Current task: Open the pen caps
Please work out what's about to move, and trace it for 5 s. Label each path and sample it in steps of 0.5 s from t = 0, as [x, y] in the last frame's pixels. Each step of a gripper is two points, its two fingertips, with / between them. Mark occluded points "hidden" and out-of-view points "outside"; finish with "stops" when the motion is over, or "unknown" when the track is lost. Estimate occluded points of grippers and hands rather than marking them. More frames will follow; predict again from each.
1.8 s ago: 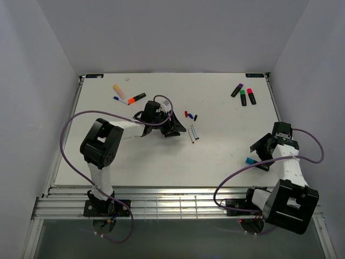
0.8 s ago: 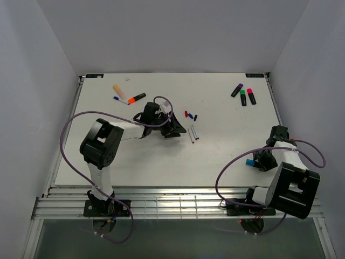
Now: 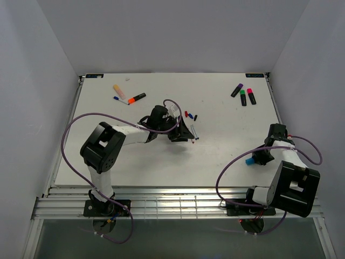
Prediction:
blue highlighter body: [258, 158] [238, 143] [216, 136] [202, 135] [194, 135] [193, 134] [190, 132] [186, 130] [189, 130] [200, 134] [207, 134]
blue highlighter cap: [249, 161] [231, 150] [212, 145] [199, 144] [191, 145] [190, 143] [186, 146] [182, 152] [175, 150] [172, 146] [177, 130]
robot's left gripper: [188, 140]/[194, 137] [189, 140]/[194, 138] [186, 144]/[191, 143] [184, 141]/[190, 140] [187, 144]/[194, 144] [190, 144]/[192, 144] [188, 146]/[190, 146] [182, 151]/[184, 150] [179, 153]/[180, 153] [172, 147]/[174, 147] [176, 131]/[179, 130]
robot's right gripper: [254, 158]/[256, 162] [237, 146]/[240, 149] [210, 138]/[214, 140] [193, 137]/[197, 139] [191, 137]/[194, 139] [188, 136]/[192, 138] [187, 137]/[191, 139] [181, 135]/[184, 137] [185, 130]/[188, 131] [198, 135]/[202, 135] [206, 135]/[210, 135]

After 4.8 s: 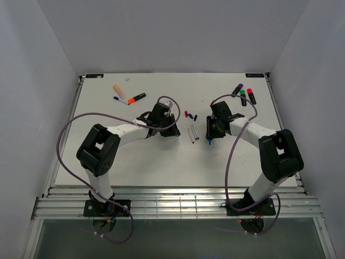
blue highlighter body: [209, 135] [203, 132] [195, 131] [185, 134] stops
blue highlighter cap: [177, 133] [176, 124] [177, 118] stops
robot's left gripper: [177, 134]/[179, 134] [174, 124]/[177, 123] [180, 118]/[181, 117] [177, 117]/[179, 116] [176, 118]/[180, 115] [172, 118]/[176, 115] [162, 120]/[167, 116] [158, 116]/[163, 113] [161, 124]/[166, 120] [166, 129]/[171, 125] [170, 130]/[175, 127]
robot's right gripper: [207, 137]/[211, 137] [205, 135]/[209, 135] [189, 130]/[193, 129] [183, 136]/[187, 136] [181, 137]/[185, 136] [182, 137]/[186, 137] [181, 134]/[188, 133] [194, 103]/[203, 104] [237, 96]/[246, 98] [242, 101]/[252, 103] [240, 100]/[249, 102]

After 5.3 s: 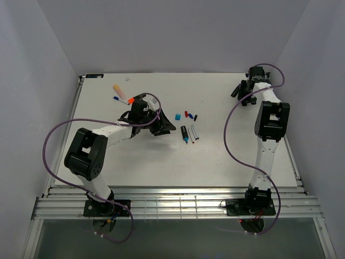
green highlighter body: [243, 99] [244, 99] [233, 120] [197, 134] [187, 141] [182, 142] [180, 141] [176, 139] [171, 134] [167, 138] [166, 135]
green highlighter cap: hidden hidden hidden [192, 126] [182, 132] [178, 134] [177, 133] [173, 130] [168, 126] [164, 129] [163, 125]
robot's left gripper: [170, 132]/[176, 128] [171, 133]/[176, 130] [170, 133]/[176, 129] [171, 133]/[178, 128] [176, 136]/[184, 132] [177, 134]/[182, 131] [179, 133]/[180, 132] [176, 133]/[178, 132] [168, 124]/[169, 124] [166, 127]/[167, 127] [165, 121]/[166, 121]
robot's right gripper: [240, 101]/[248, 102] [243, 102]/[247, 103] [230, 122]/[234, 123] [195, 137]/[199, 136] [183, 144]/[187, 143] [180, 144]/[183, 143] [178, 144]/[182, 143] [176, 144]/[179, 143] [170, 137]/[174, 136] [167, 141]/[169, 140] [164, 150]/[166, 148]

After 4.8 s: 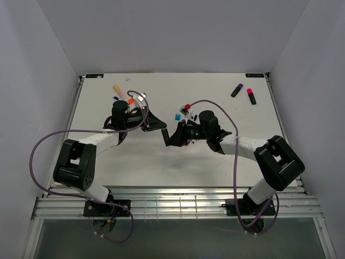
green highlighter body: [165, 137] [166, 133] [168, 135] [169, 135] [173, 141] [176, 138] [179, 135] stops
green highlighter cap: [163, 127] [163, 124] [165, 126] [165, 126] [164, 125] [166, 123] [169, 121] [171, 119] [173, 117] stops
robot's left gripper: [165, 125]/[166, 125] [165, 122]/[166, 121] [168, 125]/[168, 124] [169, 124]/[169, 124] [166, 124]/[167, 123] [167, 114]/[168, 114] [170, 119]/[171, 118] [172, 118]/[174, 117] [171, 118]/[176, 114] [169, 120]/[174, 116] [163, 122]/[171, 116]
robot's right gripper: [165, 143]/[167, 142] [163, 150]/[164, 148] [166, 138]/[166, 138] [165, 138]/[165, 138] [172, 144]/[173, 143] [173, 138]/[174, 138] [179, 136]/[181, 136] [178, 136]/[179, 135] [177, 136]/[180, 135] [177, 133]/[183, 131] [207, 106]/[216, 106]

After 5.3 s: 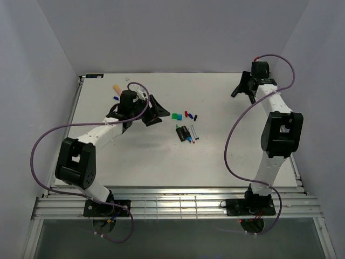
pink highlighter body: [252, 97] [252, 97] [252, 97] [252, 97] [245, 103] [220, 123] [193, 143] [186, 146] [182, 146] [180, 145] [179, 144]
pink highlighter cap: hidden [250, 91] [250, 91] [250, 91] [244, 96] [218, 115] [187, 134] [180, 138] [177, 138] [175, 137] [174, 135]
robot's left gripper: [162, 120]/[170, 114] [165, 126]/[172, 121] [167, 130]/[174, 126] [168, 132]/[175, 128] [169, 133]/[175, 129] [168, 134]/[175, 130] [174, 140]/[183, 135] [175, 139]/[182, 135] [179, 139]/[182, 137] [180, 138]/[182, 137] [178, 134]/[180, 133]
robot's right gripper: [241, 91]/[253, 94] [249, 92]/[263, 94] [249, 98]/[262, 100] [249, 96]/[254, 97] [247, 101]/[251, 102] [213, 117]/[217, 117] [187, 142]/[190, 141] [181, 144]/[184, 143] [178, 144]/[181, 143] [176, 148]/[180, 146] [175, 146]/[179, 144]

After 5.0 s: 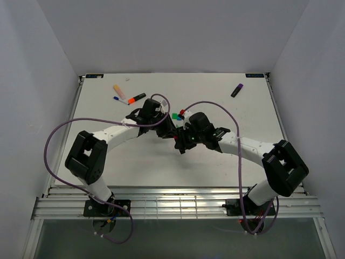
pink highlighter body: [179, 144] [178, 144] [170, 142] [174, 137] stops
pink highlighter cap: [174, 135] [168, 125] [163, 117] [163, 120] [167, 120] [167, 119] [168, 119] [168, 119] hidden hidden hidden
robot's left gripper: [178, 135]/[180, 134] [171, 125]/[173, 124] [167, 119]/[169, 118] [164, 121]/[166, 120] [165, 120]/[170, 117] [165, 120]/[171, 116] [163, 126]/[170, 121] [166, 123]/[173, 118] [172, 123]/[179, 119] [173, 124]/[179, 120] [172, 126]/[179, 122]
robot's right gripper: [175, 147]/[179, 145] [178, 146]/[182, 144] [168, 146]/[171, 144] [171, 138]/[175, 136] [174, 136]/[178, 134] [173, 135]/[179, 132] [186, 101]/[200, 98] [231, 89]/[246, 92] [230, 88]/[245, 92] [230, 91]/[241, 94] [232, 92]/[237, 93]

